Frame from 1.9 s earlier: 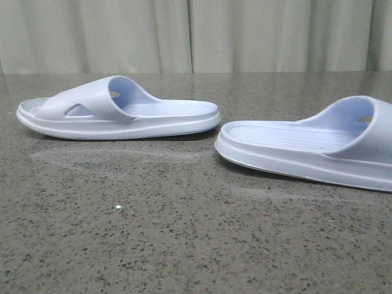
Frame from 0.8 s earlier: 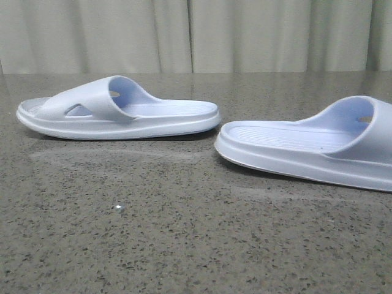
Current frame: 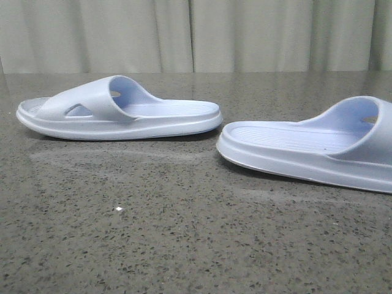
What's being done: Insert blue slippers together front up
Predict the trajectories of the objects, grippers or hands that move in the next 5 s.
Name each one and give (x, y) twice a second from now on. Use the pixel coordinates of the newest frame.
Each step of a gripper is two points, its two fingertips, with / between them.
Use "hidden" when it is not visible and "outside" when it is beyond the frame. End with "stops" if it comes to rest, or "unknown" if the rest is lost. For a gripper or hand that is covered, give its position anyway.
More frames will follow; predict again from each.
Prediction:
pale blue slipper: (118, 113) (118, 113) (118, 113) (118, 113) (118, 113) (118, 113) (118, 113) (121, 110) (113, 109) (111, 105) (113, 98)
pale blue slipper: (339, 149) (339, 149) (337, 148) (334, 147) (331, 146) (329, 146) (328, 146) (328, 146) (326, 146) (316, 128) (302, 99)
left gripper: outside outside outside outside outside outside (29, 83)/(6, 124) (49, 83)/(32, 102) (35, 81)/(19, 98) (29, 72)/(13, 88) (28, 57)/(12, 73)

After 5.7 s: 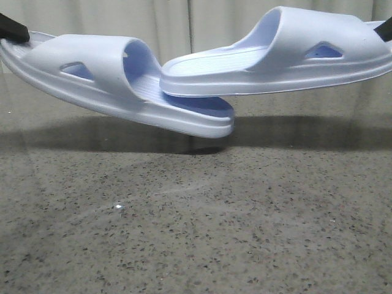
pale blue slipper: (115, 88) (109, 81) (102, 75) (104, 73) (108, 82) (119, 104) (146, 119) stops
pale blue slipper: (283, 59) (244, 66) (204, 73) (193, 65) (195, 68) (200, 89) (216, 90) stops
left gripper: (28, 36)/(11, 53) (27, 21)/(9, 38) (26, 6)/(8, 23) (25, 12)/(8, 29) (24, 32)/(8, 49) (36, 63)/(20, 79) (64, 91)/(43, 106) (75, 47)/(39, 70) outside outside outside
right gripper: (375, 33)/(385, 62) (326, 56)/(335, 79) (277, 78)/(285, 96) (256, 66)/(255, 95) (275, 41)/(273, 76) (306, 38)/(314, 61) (312, 43)/(320, 66) (332, 38)/(341, 58) (340, 0)/(347, 15) outside outside

